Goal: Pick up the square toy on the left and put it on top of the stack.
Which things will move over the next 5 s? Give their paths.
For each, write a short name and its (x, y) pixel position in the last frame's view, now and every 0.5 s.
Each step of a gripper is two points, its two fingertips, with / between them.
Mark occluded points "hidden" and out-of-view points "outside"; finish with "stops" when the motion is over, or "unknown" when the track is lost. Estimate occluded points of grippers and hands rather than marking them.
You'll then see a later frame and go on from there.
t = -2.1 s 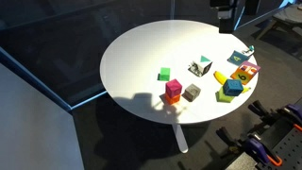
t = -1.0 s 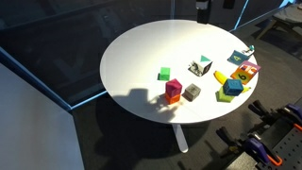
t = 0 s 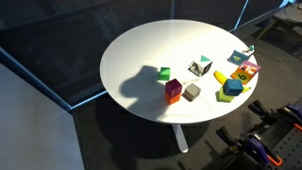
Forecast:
gripper: outside (215, 3)/(192, 10) (221, 9)/(199, 17) (217, 11)/(199, 19) (217, 17)/(201, 24) (217, 17)/(201, 24) (218, 29)/(202, 35) (217, 40)/(203, 47) (216, 50)/(203, 57) (215, 52)/(203, 59) (217, 53)/(205, 60)

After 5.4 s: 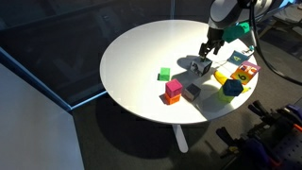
white patterned soft cube with green triangle: (201, 66) (201, 66) (201, 66) (201, 66) (201, 65) (201, 59) (202, 55) (206, 56) (204, 57) (197, 58) (193, 60)
gripper: (215, 55)/(203, 61) (211, 55)/(199, 62) (210, 57)/(199, 64) (209, 59)/(198, 66) (205, 61)/(200, 64) (204, 55)/(202, 57) (206, 51)/(204, 53) (210, 52)/(208, 54) (210, 55)/(208, 56) (201, 54)/(200, 56) (197, 57)/(196, 59)

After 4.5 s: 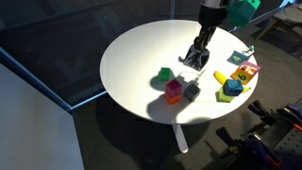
white patterned soft cube with green triangle: (197, 58) (193, 61) (193, 65) (192, 66) (191, 67) (189, 68) (186, 72) (183, 75) (180, 78) (178, 79) (177, 80)
gripper: (201, 54)/(199, 56) (198, 57)/(196, 59) (197, 61)/(195, 63) (196, 63)/(194, 65) (196, 63)/(194, 65) (193, 64)/(191, 66) (190, 68)/(188, 71) (187, 71)/(186, 73) (184, 74)/(183, 76) (182, 74)/(180, 76) (180, 73)/(178, 75)

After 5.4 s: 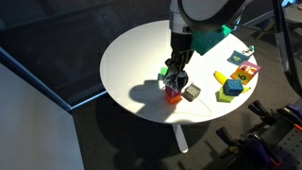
gripper: (180, 75)/(177, 76) (181, 74)/(175, 79) (184, 69)/(170, 80) (181, 65)/(167, 77) (187, 60)/(174, 73) (205, 52)/(194, 66) (228, 52)/(217, 65) (236, 49)/(224, 62) (246, 41)/(229, 52) (255, 45)/(236, 56) (260, 46)/(240, 57)

